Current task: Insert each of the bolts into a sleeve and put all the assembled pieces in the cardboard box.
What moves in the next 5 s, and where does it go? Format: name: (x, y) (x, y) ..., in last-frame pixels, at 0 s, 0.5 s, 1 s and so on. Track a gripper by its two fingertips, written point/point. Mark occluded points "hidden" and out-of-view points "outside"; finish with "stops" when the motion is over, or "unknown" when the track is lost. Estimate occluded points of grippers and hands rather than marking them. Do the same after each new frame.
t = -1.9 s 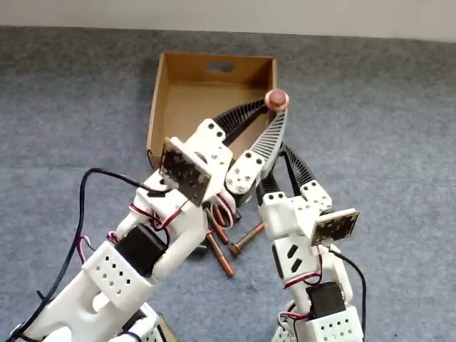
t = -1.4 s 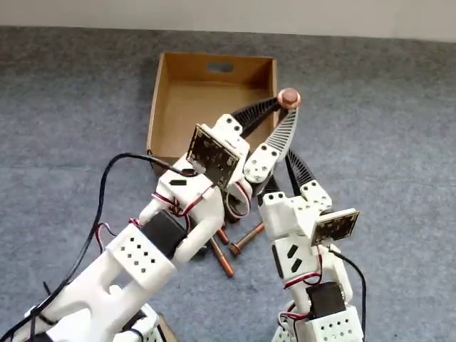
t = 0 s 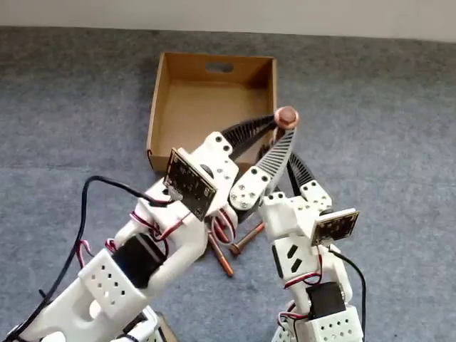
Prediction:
copper bolt: (281, 130) (286, 130) (283, 118) (282, 121) (284, 124) (285, 129) (281, 135) (277, 141) (272, 154) (272, 157) (271, 161)
black sleeve: (271, 150) (272, 149) hidden hidden hidden (271, 152) (271, 152) (271, 152) (271, 154) (271, 154) (270, 160)
left gripper: (277, 119)/(294, 128) (285, 117)/(300, 126) (281, 106)/(296, 114) (281, 107)/(296, 116) (284, 111)/(299, 120) (284, 115)/(299, 125) (278, 117)/(297, 129) (273, 119)/(295, 134) (273, 128)/(295, 145) (227, 122)/(250, 133) (169, 142)/(187, 147)
right gripper: (262, 148)/(283, 146) (262, 148)/(283, 146) (261, 149)/(283, 148) (261, 149)/(283, 148) (261, 149)/(283, 148) (261, 150)/(284, 148) (261, 150)/(284, 148) (261, 150)/(284, 148) (261, 151)/(284, 149) (261, 151)/(284, 150) (260, 157)/(283, 156)

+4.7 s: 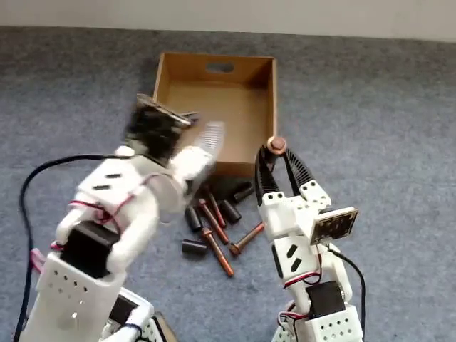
copper bolt: (273, 156) (270, 164) (273, 157) (265, 125) (251, 107) (247, 117) (249, 133) (246, 141) (246, 145) (251, 145) (256, 145)
black sleeve: (271, 154) (270, 164) (274, 159) (266, 123) hidden hidden (249, 128) (246, 137) (244, 142) hidden hidden
left gripper: (197, 115)/(219, 123) (150, 160)/(166, 164) (132, 183)/(146, 185) (135, 185)/(149, 187) stops
right gripper: (261, 151)/(284, 150) (260, 162)/(282, 160) (263, 157)/(286, 154) (257, 123)/(277, 120) (244, 104)/(261, 102) (241, 113)/(257, 112) (242, 128)/(258, 128) (238, 137)/(254, 136) (236, 136)/(254, 135) (238, 123)/(260, 122) (239, 109)/(265, 108)

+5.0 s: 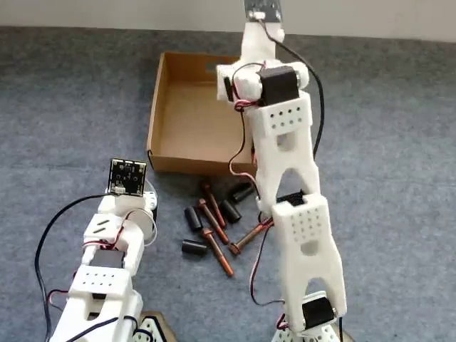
right gripper: (239, 109)/(265, 108) (238, 160)/(264, 152) (228, 209)/(249, 200) (226, 212)/(245, 203) (224, 215)/(240, 206) (235, 213)/(249, 206) (276, 215)/(291, 212) (299, 221)/(314, 219) (298, 226)/(314, 222) (295, 230)/(311, 225) (295, 219)/(312, 216)

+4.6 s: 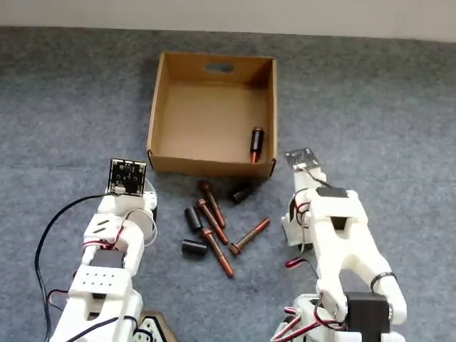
left gripper: (135, 185)/(149, 187) (135, 189)/(149, 191) (140, 188)/(153, 191) (153, 182)/(167, 187) (173, 193)/(186, 199) (181, 196)/(195, 203) (189, 199)/(203, 206) (193, 200)/(208, 209) (191, 198)/(209, 209) (190, 197)/(209, 209) (197, 197)/(214, 209)
right gripper: (294, 231)/(310, 226) (295, 217)/(313, 214) (295, 210)/(314, 209) (293, 213)/(313, 213) (293, 215)/(313, 214) stops

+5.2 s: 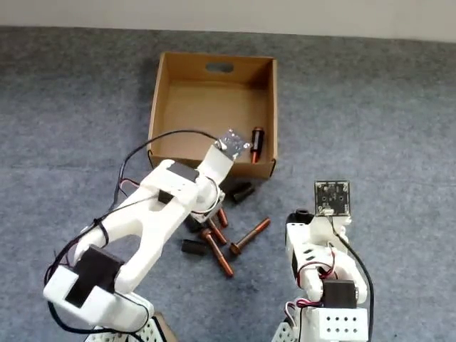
copper bolt: (210, 223) (210, 222) (209, 222) (207, 221) (207, 219) (207, 219) (207, 219) (207, 220) (203, 220) (198, 214) (177, 208)
copper bolt: (217, 252) (217, 252) (217, 252) (217, 252) (217, 252) (217, 252) (217, 252) (217, 253) (211, 257) (205, 262) (204, 264)
black sleeve: (191, 220) (189, 222) (187, 223) (185, 224) (185, 224) (185, 224) (185, 224) (183, 226) (179, 228) stops
black sleeve: (194, 247) (194, 247) (194, 247) (194, 247) (194, 247) (194, 247) (194, 247) (194, 247) (183, 257) (159, 276) (142, 289)
left gripper: (192, 201)/(209, 214) (191, 202)/(206, 215) (191, 203)/(204, 216) (188, 199)/(201, 211) (186, 198)/(202, 205) (184, 204)/(204, 203) (184, 209)/(204, 204) (185, 214)/(206, 207) (189, 212)/(205, 207) (190, 204)/(202, 200) (171, 195)/(183, 193)

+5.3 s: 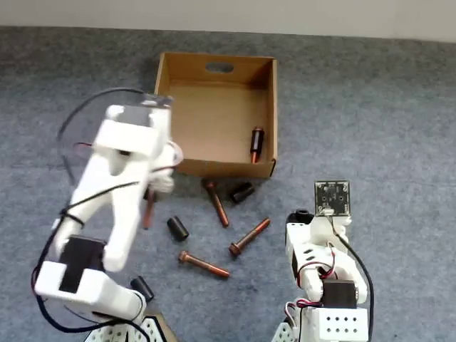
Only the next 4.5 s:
black sleeve: (302, 217) (302, 217) (302, 217) (302, 218) (301, 219) (301, 219) (301, 219) (303, 215) (298, 193) (257, 167)
copper bolt: (150, 204) (124, 207) (82, 214) (81, 216) (79, 217) (79, 217) (81, 217) (83, 216) hidden (114, 145)
left gripper: (146, 190)/(159, 190) (122, 193)/(134, 198) (78, 202)/(90, 204) (74, 206)/(87, 206) (71, 207)/(86, 207) (70, 206)/(89, 205) (74, 204)/(91, 205) (75, 199)/(88, 200) (73, 172)/(89, 171) (103, 142)/(123, 141)
right gripper: (291, 217)/(312, 217) (291, 217)/(312, 217) (291, 218)/(312, 217) (291, 219)/(312, 218) (291, 219)/(311, 219) (291, 219)/(311, 219) (291, 219)/(311, 219) (292, 215)/(313, 214) (288, 191)/(309, 189) (247, 167)/(268, 160)

